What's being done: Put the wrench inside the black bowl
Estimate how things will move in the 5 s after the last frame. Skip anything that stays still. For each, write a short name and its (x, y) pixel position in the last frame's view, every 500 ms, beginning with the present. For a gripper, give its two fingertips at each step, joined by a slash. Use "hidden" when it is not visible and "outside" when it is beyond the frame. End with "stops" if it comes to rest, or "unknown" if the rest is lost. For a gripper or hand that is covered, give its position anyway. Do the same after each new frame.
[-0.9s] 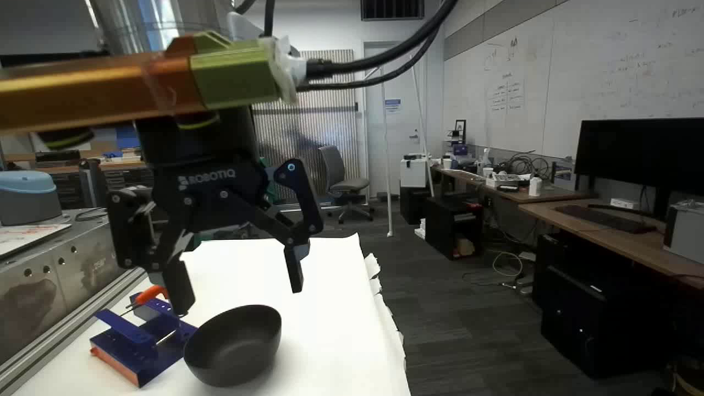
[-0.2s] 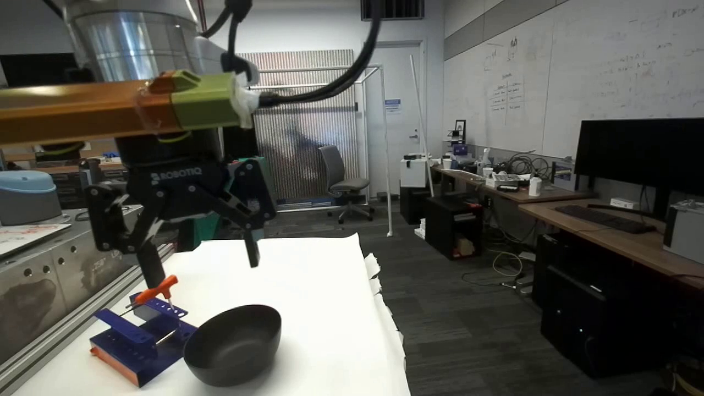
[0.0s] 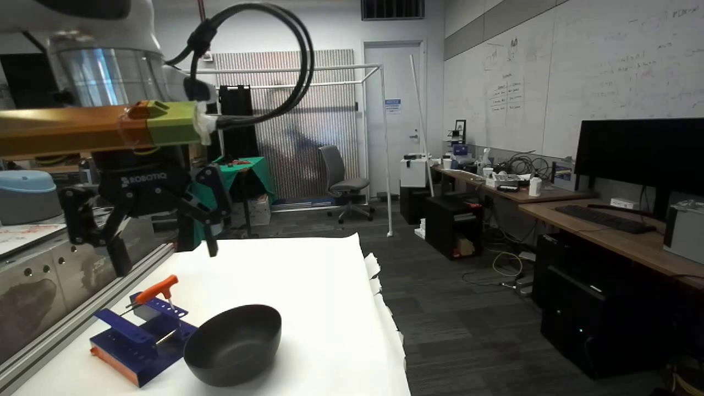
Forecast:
orange T-handle wrench: (161, 299) (161, 299) (161, 299) (161, 299) (161, 300) (167, 263) (174, 225) (216, 285) (196, 349) (194, 357) (195, 354)
gripper: (214, 257)/(132, 275) (187, 262)/(127, 273) (183, 280)/(140, 282) (181, 293)/(151, 291) (171, 296)/(161, 296) (165, 269)/(157, 269) (181, 217)/(174, 219) (221, 273)/(215, 277) (223, 309)/(209, 317) (207, 282)/(167, 294) (184, 233)/(127, 237)

